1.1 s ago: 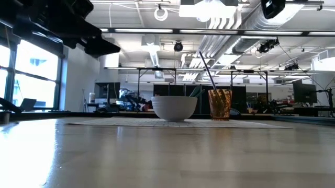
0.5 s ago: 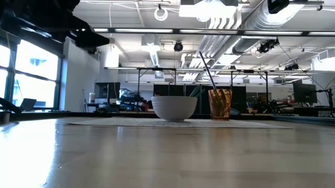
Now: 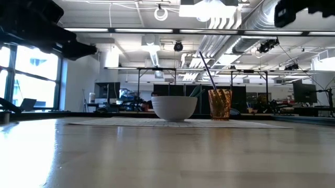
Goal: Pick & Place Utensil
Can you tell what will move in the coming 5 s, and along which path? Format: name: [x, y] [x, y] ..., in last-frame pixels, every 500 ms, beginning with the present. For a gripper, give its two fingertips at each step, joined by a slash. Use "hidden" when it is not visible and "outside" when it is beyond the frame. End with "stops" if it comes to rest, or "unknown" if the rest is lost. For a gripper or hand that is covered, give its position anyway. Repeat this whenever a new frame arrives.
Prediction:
robot's left gripper: [96, 49]/[76, 37] [88, 49]/[67, 36] [88, 53]/[67, 41] [88, 58]/[66, 44] stops
robot's right gripper: outside [287, 20]/[273, 29] [277, 37]/[266, 45] stops

